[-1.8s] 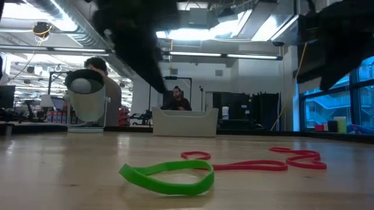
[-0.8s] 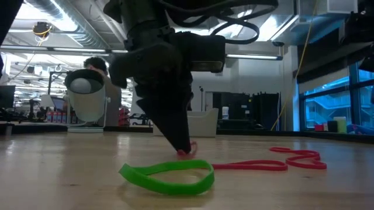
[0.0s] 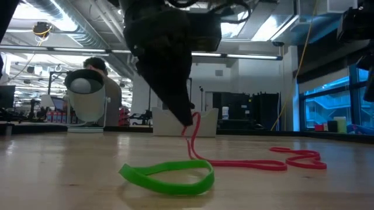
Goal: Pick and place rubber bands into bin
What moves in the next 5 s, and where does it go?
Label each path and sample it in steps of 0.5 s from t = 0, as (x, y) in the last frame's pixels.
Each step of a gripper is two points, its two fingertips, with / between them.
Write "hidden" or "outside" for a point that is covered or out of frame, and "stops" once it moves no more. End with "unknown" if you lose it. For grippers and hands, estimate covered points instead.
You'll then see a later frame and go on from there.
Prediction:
red rubber band: (221, 151) (214, 124) (204, 105) (191, 96) (188, 101) hidden hidden hidden hidden hidden hidden
robot's left gripper: (187, 126)/(187, 126) (200, 91)/(200, 91) (209, 66)/(209, 66) (191, 75)/(191, 75) (190, 94)/(190, 94) (189, 120)/(190, 120) (185, 119)/(188, 120) (183, 113)/(187, 113) (185, 108)/(189, 108) (191, 82)/(192, 82) (194, 79)/(194, 79)
robot's right gripper: (371, 102)/(370, 102) (368, 102)/(367, 102) (341, 104)/(341, 104) (311, 105)/(311, 105) (294, 104)/(294, 104) (290, 104)/(290, 104) (290, 104)/(291, 104) (291, 104)/(292, 104) (297, 103)/(298, 103) (308, 94)/(308, 95) (318, 93)/(319, 93)

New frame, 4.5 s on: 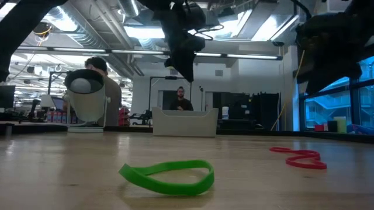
tan rubber band: hidden hidden hidden hidden hidden hidden hidden hidden (241, 64) (207, 96) (202, 113)
robot's left gripper: (191, 82)/(192, 82) (194, 79)/(194, 79) (196, 78)/(196, 78) (181, 88)/(181, 88) (150, 85)/(150, 85) (126, 85)/(126, 84) (100, 89)/(100, 89) (83, 88)/(83, 88) (85, 89)/(85, 89) (89, 90)/(89, 90) (90, 91)/(90, 91)
robot's right gripper: (308, 94)/(308, 95) (318, 93)/(319, 93) (320, 93)/(320, 93) (343, 94)/(343, 94) outside outside outside (362, 107)/(362, 107) (240, 58)/(240, 58) (197, 89)/(197, 89) (199, 112)/(200, 112)

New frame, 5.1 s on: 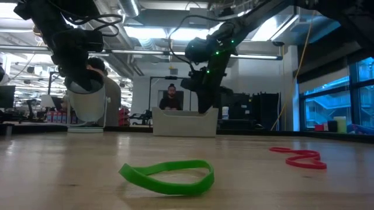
robot's left gripper: (90, 91)/(90, 91) (90, 91)/(90, 91) (89, 91)/(89, 91) (85, 89)/(85, 89) (95, 85)/(95, 85) (141, 82)/(141, 81) (186, 89)/(186, 89) (198, 103)/(199, 101) (196, 120)/(199, 114) (190, 162)/(182, 169) (185, 175)/(185, 175)
robot's right gripper: (199, 112)/(201, 112) (197, 108)/(203, 108) (215, 84)/(218, 85) (260, 81)/(260, 81) (308, 97)/(308, 97) (350, 99)/(350, 99) outside outside outside outside outside

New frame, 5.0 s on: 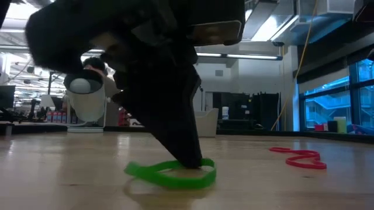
green rubber band: (172, 174) (174, 73) (179, 81) (178, 94) hidden hidden hidden hidden hidden hidden hidden
robot's left gripper: (185, 175)/(185, 175) (181, 74)/(181, 74) (185, 81)/(185, 81) (184, 97)/(184, 97) (178, 119)/(178, 119) (175, 113)/(178, 113) (172, 102)/(176, 101) (187, 90)/(187, 90) (168, 73)/(168, 73) (127, 78)/(127, 78) (101, 67)/(101, 67)
robot's right gripper: outside outside (350, 94)/(350, 94) (318, 98)/(318, 98) (304, 99)/(304, 99) (300, 100)/(300, 100) (303, 101)/(303, 101) (308, 103)/(308, 103) (298, 98)/(298, 98) (287, 84)/(287, 84) (284, 96)/(284, 96)

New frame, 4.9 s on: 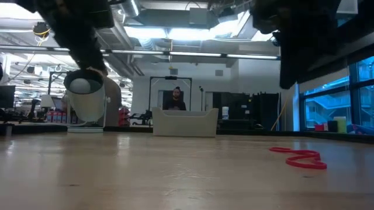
red rubber band: (300, 158) (301, 158) (300, 157) (294, 150) (285, 149) (285, 151) (285, 151) (285, 151) (285, 151) (287, 152) (248, 131)
robot's left gripper: (104, 69)/(104, 69) (89, 65)/(89, 65) (77, 64)/(77, 64) (73, 66)/(73, 66) (95, 74)/(95, 74) (105, 79)/(105, 79) (107, 80)/(107, 80) (105, 78)/(105, 78) stops
robot's right gripper: (284, 89)/(284, 89) (306, 134)/(313, 133) (301, 169)/(317, 166) (312, 140)/(313, 140) (253, 83)/(253, 83) (209, 67)/(209, 67) (214, 67)/(214, 67) (242, 78)/(242, 78) (289, 124)/(294, 123) (299, 160)/(308, 158) (251, 124)/(251, 124)

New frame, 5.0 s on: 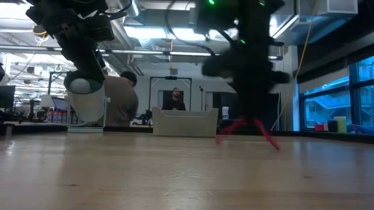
red rubber band: (248, 131) (188, 80) (187, 106) hidden hidden hidden hidden hidden hidden hidden hidden
robot's left gripper: (103, 80)/(103, 80) (105, 81)/(105, 81) (111, 81)/(111, 81) (110, 82)/(110, 82) (110, 81)/(110, 81) stops
robot's right gripper: (251, 124)/(251, 124) (202, 75)/(202, 75) (191, 105)/(191, 105) (192, 118)/(197, 118) (195, 103)/(202, 103) (214, 84)/(219, 85) (242, 88)/(247, 90) (252, 89)/(258, 91) (252, 87)/(257, 89) (277, 81)/(284, 84) (373, 117)/outside

